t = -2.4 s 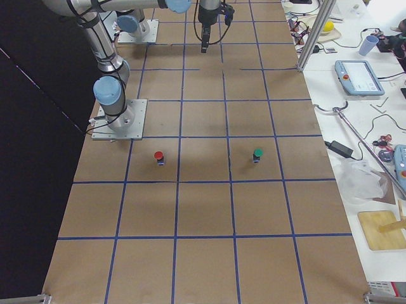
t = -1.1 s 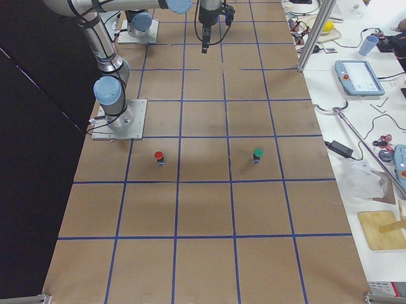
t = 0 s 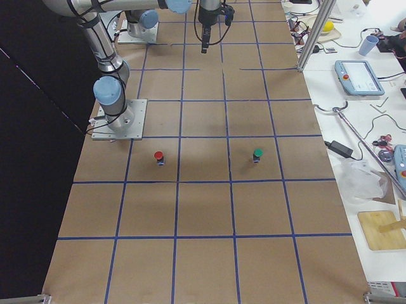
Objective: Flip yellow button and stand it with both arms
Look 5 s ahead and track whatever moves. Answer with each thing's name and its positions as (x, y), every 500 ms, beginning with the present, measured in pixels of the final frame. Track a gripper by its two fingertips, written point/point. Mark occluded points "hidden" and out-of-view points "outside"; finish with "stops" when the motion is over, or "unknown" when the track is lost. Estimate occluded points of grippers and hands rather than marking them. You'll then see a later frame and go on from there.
robot's left gripper: (213, 1)/(202, 4) (209, 4)/(198, 6) (209, 5)/(198, 7) (209, 6)/(198, 8) (208, 6)/(199, 8) (205, 7)/(201, 8) (206, 6)/(202, 7) (209, 4)/(205, 2) outside outside outside
robot's right gripper: (205, 40)/(204, 53) (205, 41)/(204, 53) (204, 42)/(203, 55) (202, 44)/(202, 57) (202, 45)/(201, 57) (202, 45)/(201, 57) (202, 45)/(201, 58) (209, 33)/(201, 46) (217, 19)/(202, 29) (219, 5)/(202, 12) outside

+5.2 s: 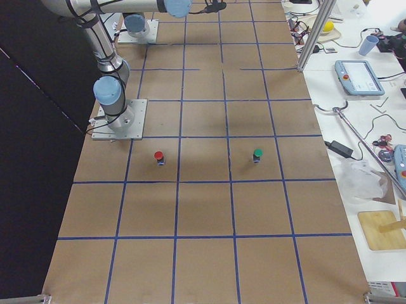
yellow push button: hidden hidden hidden hidden hidden hidden hidden hidden (211, 59) (212, 82) (213, 105)
robot's left gripper: outside outside outside outside outside outside outside outside (206, 1)/outside outside/(209, 3) outside/(211, 2)
robot's right gripper: outside outside outside outside outside outside (220, 2)/(212, 3) (221, 26)/(214, 30) (215, 55)/(210, 61) (213, 79)/(212, 86) (217, 97)/(218, 104)

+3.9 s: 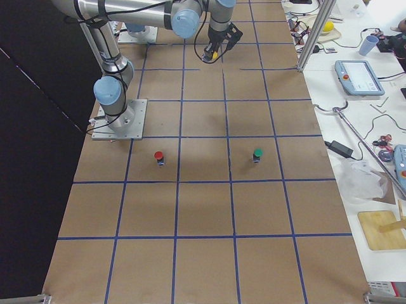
yellow push button: (211, 56) (212, 79) (213, 102) (213, 122) (211, 130) (208, 138) (207, 146) (207, 154) stops
robot's left gripper: (205, 1)/outside outside/(209, 2) outside/(211, 2) outside stops
robot's right gripper: (215, 52)/(210, 58) (213, 76)/(212, 83) (217, 95)/(217, 102) (216, 115)/(219, 121) (210, 127)/(215, 133) (206, 133)/(212, 138) (206, 143)/(212, 148) (205, 146)/(211, 151) (204, 148)/(211, 153) (201, 145)/(214, 156) (201, 133)/(212, 148)

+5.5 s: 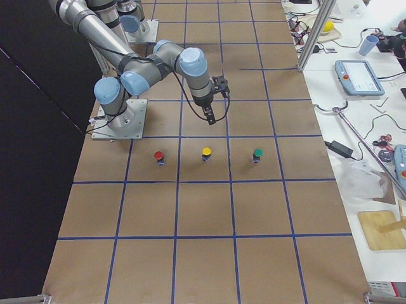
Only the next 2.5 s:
robot's right gripper: (205, 107)/(212, 123) (214, 73)/(213, 89) (211, 49)/(208, 63) (208, 39)/(205, 52) (205, 40)/(203, 53) (203, 43)/(201, 55)

